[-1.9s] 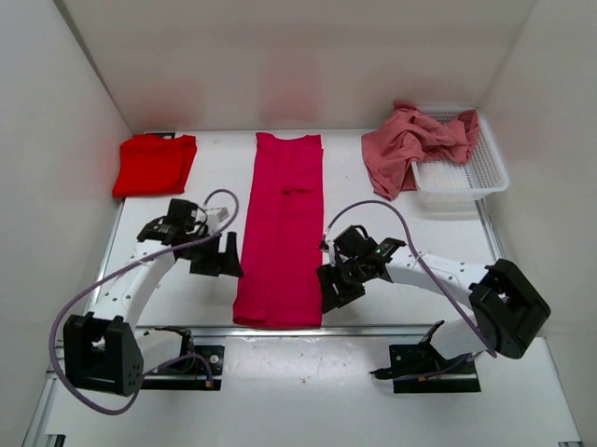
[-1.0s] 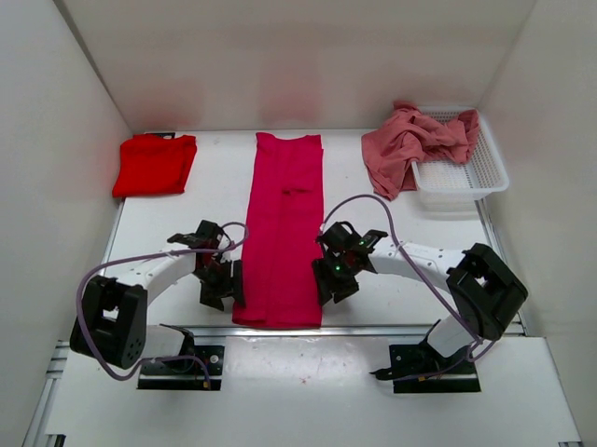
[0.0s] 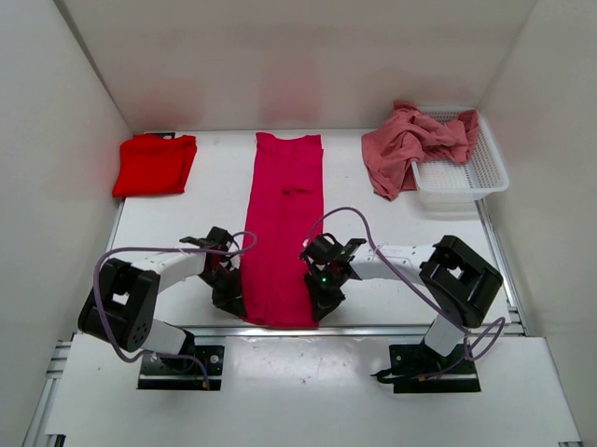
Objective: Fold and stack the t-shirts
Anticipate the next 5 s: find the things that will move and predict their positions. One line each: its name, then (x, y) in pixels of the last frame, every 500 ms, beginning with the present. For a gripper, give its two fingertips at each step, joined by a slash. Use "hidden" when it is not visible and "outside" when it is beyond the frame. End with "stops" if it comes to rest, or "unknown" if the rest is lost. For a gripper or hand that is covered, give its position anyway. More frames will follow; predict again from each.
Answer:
magenta t-shirt: (283, 235) (283, 214) (283, 202) (283, 199) stops
left gripper: (243, 318)/(246, 317) (244, 269)/(248, 268) (248, 230)/(252, 228) (252, 217)/(256, 215) (248, 208)/(266, 204) (209, 202)/(234, 194) (190, 205)/(215, 194) (192, 211)/(217, 200) (193, 218)/(218, 207) (217, 242)/(243, 239) (226, 249)/(247, 248)
right gripper: (314, 320)/(318, 320) (307, 277)/(311, 277) (309, 241)/(313, 241) (310, 226)/(314, 227) (311, 207)/(323, 205) (290, 220)/(302, 218) (281, 220)/(290, 220) (285, 205)/(292, 206) (288, 190)/(295, 192) (313, 235)/(330, 233) (304, 248)/(321, 250)

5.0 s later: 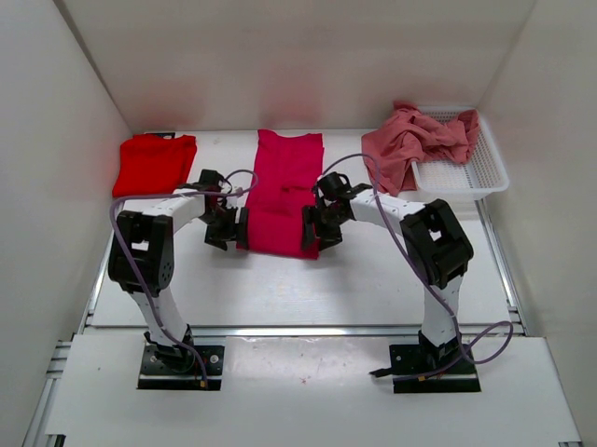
magenta t-shirt: (284, 197) (284, 197) (284, 202) (281, 230) (280, 243) (279, 228) (280, 218) (283, 210) stops
left gripper: (227, 250)/(247, 249) (240, 250)/(245, 248) (241, 256)/(244, 254) (236, 283)/(240, 281) (237, 289)/(241, 287) (242, 226)/(246, 224) (243, 200)/(252, 195) (243, 190)/(259, 181) (236, 191)/(258, 190) (245, 187)/(265, 190) (254, 186)/(258, 186)
right gripper: (303, 249)/(320, 250) (310, 255)/(323, 257) (314, 261)/(318, 262) (317, 284)/(320, 284) (312, 278)/(315, 279) (314, 223)/(317, 224) (319, 197)/(324, 198) (324, 182)/(331, 183) (309, 182)/(325, 175) (305, 192)/(321, 184) (309, 197)/(313, 196)

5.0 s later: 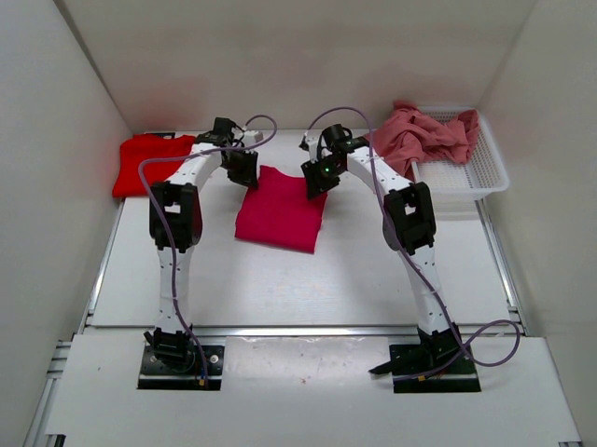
magenta t-shirt: (283, 210) (288, 201) (299, 196) (305, 195) (305, 195) (298, 186) (266, 172) (181, 145) (156, 159) stops
left gripper: (254, 188)/(257, 188) (262, 169)/(266, 168) (273, 162)/(284, 163) (272, 173)/(293, 176) (262, 191)/(287, 198) (265, 183)/(276, 185) (241, 168)/(245, 168) (167, 129)/(171, 129) (127, 145)/(132, 145) (112, 149)/(150, 154) (107, 136)/(143, 139)
right gripper: (308, 198)/(312, 197) (317, 186)/(321, 186) (333, 182)/(343, 180) (341, 177)/(358, 173) (337, 165)/(355, 159) (344, 159)/(361, 153) (346, 156)/(363, 150) (338, 160)/(356, 153) (331, 163)/(349, 156) (324, 171)/(341, 163) (328, 179)/(344, 171)

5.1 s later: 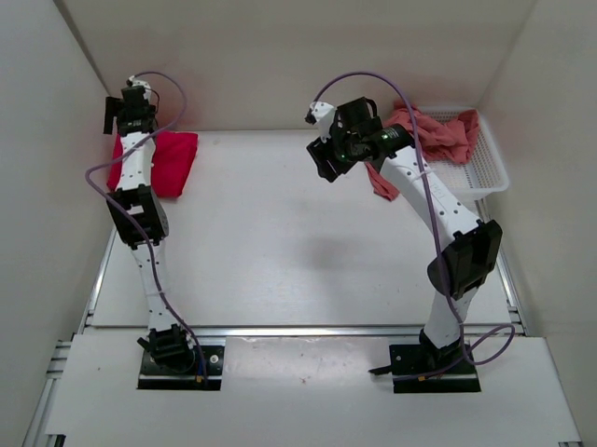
dusty pink t-shirt: (413, 145) (413, 145) (413, 145) (413, 145) (413, 145) (413, 145) (401, 104) (315, 156) (270, 206) (266, 214) (268, 212)
left gripper: (106, 133)/(142, 135) (119, 147)/(154, 151) (122, 134)/(157, 136) (189, 182)/(214, 190) (226, 204)/(248, 221) (220, 204)/(241, 220) (201, 195)/(224, 207) (185, 191)/(209, 198) (163, 202)/(191, 205) (148, 222)/(177, 222) (139, 243)/(169, 239)
right gripper: (329, 182)/(344, 173) (327, 191)/(341, 181) (358, 162)/(376, 155) (433, 129)/(454, 131) (427, 140)/(446, 144) (441, 124)/(449, 127) (409, 59)/(415, 61) (361, 66)/(376, 69) (310, 136)/(330, 132) (279, 184)/(292, 178) (260, 212)/(265, 211)

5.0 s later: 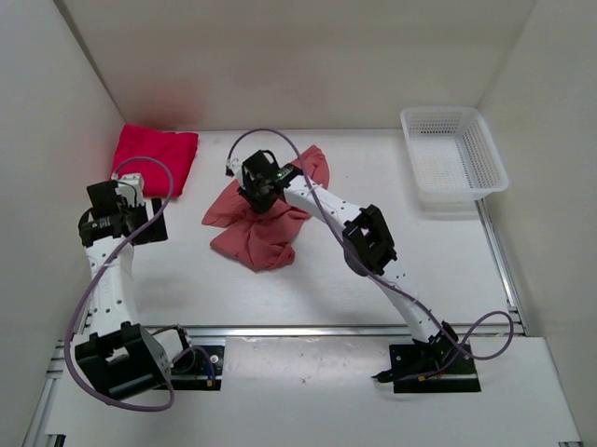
dusty pink t-shirt: (267, 211) (306, 226) (320, 254) (320, 254) (322, 254) (328, 253) stops
left gripper: (137, 244)/(167, 239) (191, 226)/(216, 237) (210, 220)/(234, 235) (211, 215)/(235, 227) (213, 214)/(238, 227) (228, 211)/(252, 224) (263, 207)/(285, 218) (296, 216)/(316, 223) (312, 223)/(329, 223) (317, 221)/(328, 221) (322, 219)/(326, 219)
right gripper: (257, 212)/(262, 211) (334, 217)/(355, 206) (348, 259)/(359, 251) (322, 248)/(331, 243) (327, 255)/(338, 247) (343, 257)/(347, 255) (348, 253)/(352, 252) (344, 259)/(348, 259) stops

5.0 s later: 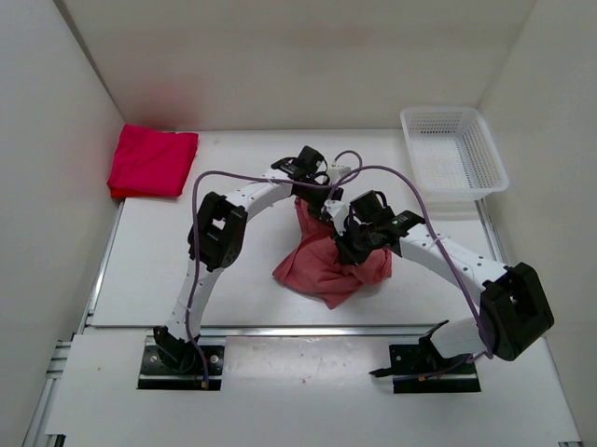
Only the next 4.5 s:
dusty pink t-shirt: (329, 257) (332, 253) (331, 253) (331, 255) (331, 255) (331, 255) (335, 253) (337, 252) (337, 249) (324, 183)
left gripper: (322, 219)/(326, 219) (317, 225)/(322, 224) (292, 221)/(296, 220) (309, 222)/(312, 222) (304, 217)/(308, 217) (304, 217)/(308, 217) (314, 211)/(329, 216) (320, 224)/(340, 232) (322, 229)/(325, 230) (242, 144)/(247, 143)
right gripper: (341, 263)/(345, 264) (347, 244)/(351, 245) (359, 254)/(362, 255) (338, 259)/(358, 273) (335, 265)/(360, 277) (355, 263)/(361, 266) (366, 253)/(370, 255) (377, 248)/(380, 249) (387, 240)/(390, 242) (408, 136)/(412, 138)

